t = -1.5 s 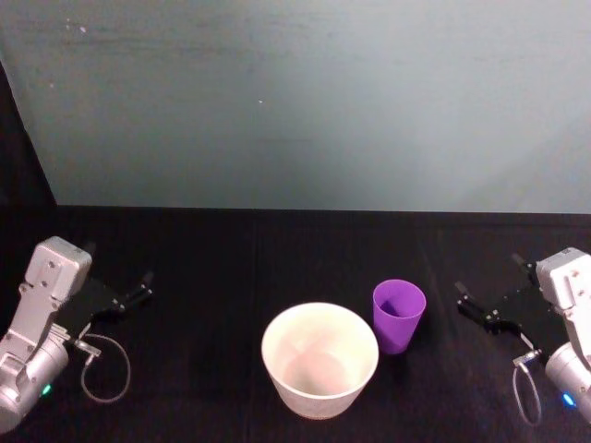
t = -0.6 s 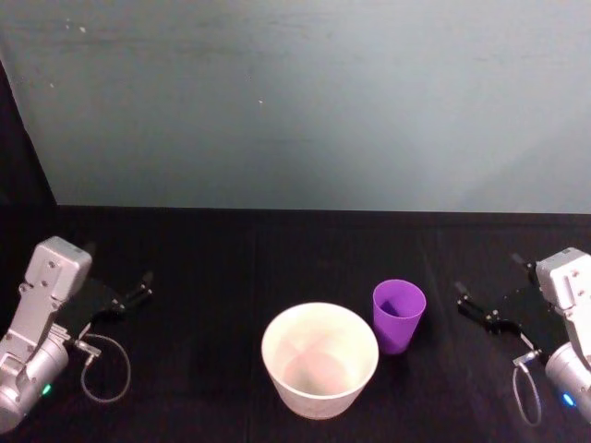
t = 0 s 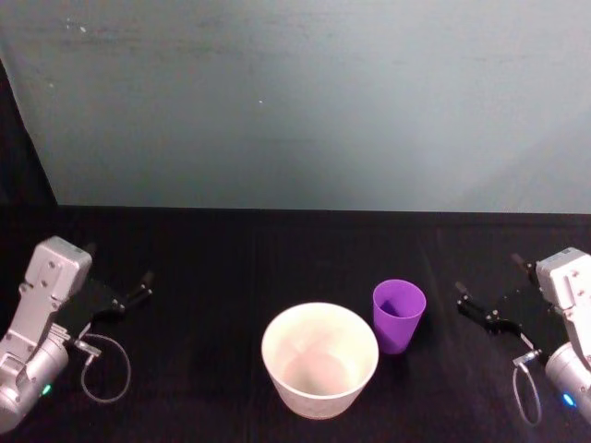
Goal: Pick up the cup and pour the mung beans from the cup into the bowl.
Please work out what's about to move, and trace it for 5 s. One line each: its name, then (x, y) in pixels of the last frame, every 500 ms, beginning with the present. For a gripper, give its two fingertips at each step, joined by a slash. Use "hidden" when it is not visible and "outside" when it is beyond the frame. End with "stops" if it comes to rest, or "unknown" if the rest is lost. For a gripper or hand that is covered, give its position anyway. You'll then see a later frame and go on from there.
robot's right gripper: (463, 290)/(515, 263) (463, 290)/(516, 263) (460, 315)/(513, 287) (428, 350)/(475, 319) (402, 355)/(446, 323) (395, 340)/(437, 312) (386, 333)/(428, 306) (373, 325)/(415, 298) (371, 322)/(413, 295) (372, 320)/(410, 296) (375, 318)/(406, 298)

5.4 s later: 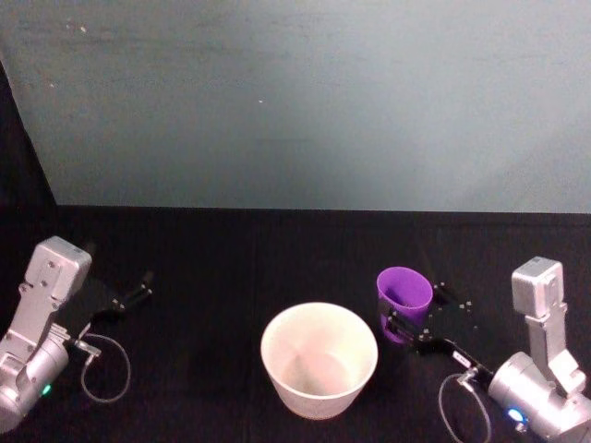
purple cup: (403, 305) (430, 267) (445, 225) (447, 218) stops
robot's right gripper: (386, 305)/(419, 284) (412, 263)/(447, 244) (426, 218)/(463, 196) stops

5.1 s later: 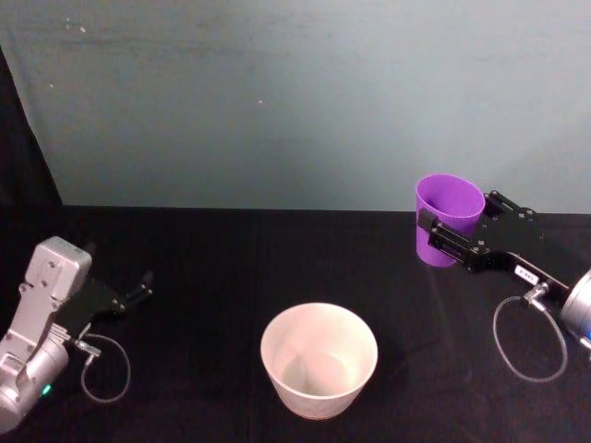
purple cup: (447, 220) (447, 220) (447, 220) (447, 220) (447, 220) (447, 220) (447, 220) (447, 220) (446, 228) (434, 252) (417, 280)
robot's right gripper: (426, 220)/(463, 197) (426, 220)/(463, 197) (426, 220)/(463, 197) (426, 220)/(463, 197) (426, 220)/(463, 197) (426, 220)/(463, 197) (426, 220)/(463, 197) (426, 220)/(463, 197) (425, 222)/(462, 198) (420, 258)/(456, 232) (396, 290)/(429, 263)

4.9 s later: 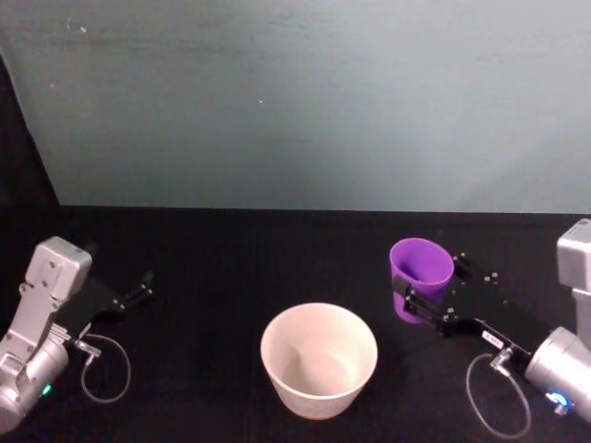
purple cup: (418, 280) (410, 283) (402, 286) (394, 289) (390, 291) (386, 293) (381, 298) (376, 301) (375, 301) (374, 299) (374, 296)
mung beans: hidden hidden hidden (409, 293) (400, 297) (391, 300) (382, 305) (372, 311) (363, 317) (352, 329) (334, 348)
robot's right gripper: (399, 285)/(433, 259) (388, 307)/(420, 274) (382, 314)/(409, 274) (382, 311)/(402, 268) (375, 315)/(388, 270) (370, 317)/(377, 272) (365, 323)/(367, 279) (364, 327)/(360, 285) (364, 328)/(357, 287) stops

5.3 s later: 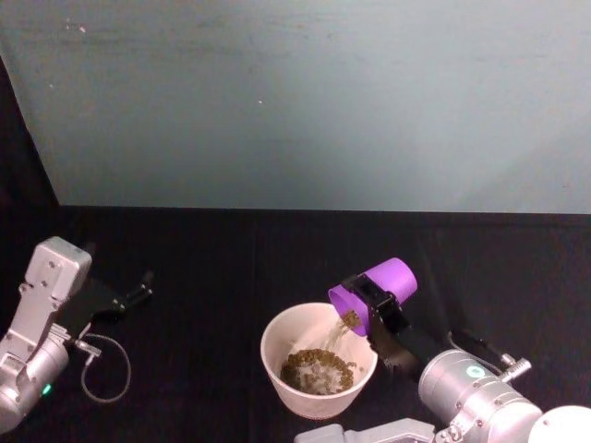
purple cup: (373, 294) (374, 292) (382, 287) (390, 282) (406, 278) (423, 272) (417, 281) (407, 301) (407, 305) (407, 309) (406, 313)
mung beans: (323, 361) (318, 368) stops
robot's right gripper: (365, 322)/(353, 284) (369, 319)/(352, 284) (371, 319)/(353, 286) (375, 310)/(370, 270) (392, 295)/(420, 251) (407, 282)/(441, 251) (395, 284)/(428, 262) (389, 304)/(421, 284) (390, 307)/(421, 289) (390, 312)/(421, 293) (386, 314)/(425, 291)

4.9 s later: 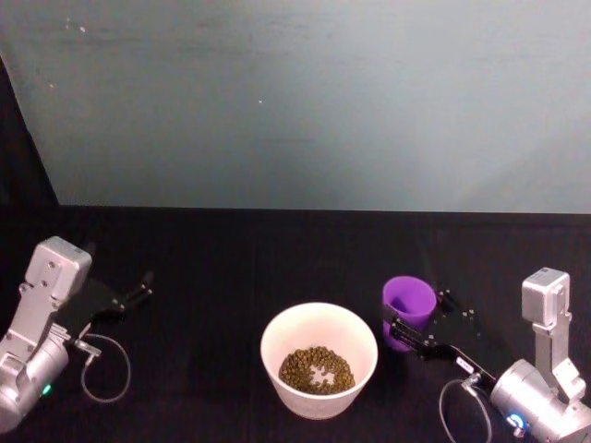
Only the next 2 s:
robot's right gripper: (388, 313)/(423, 291) (386, 313)/(428, 285) (422, 264)/(479, 238) (492, 268)/(560, 252) (500, 283)/(565, 270)

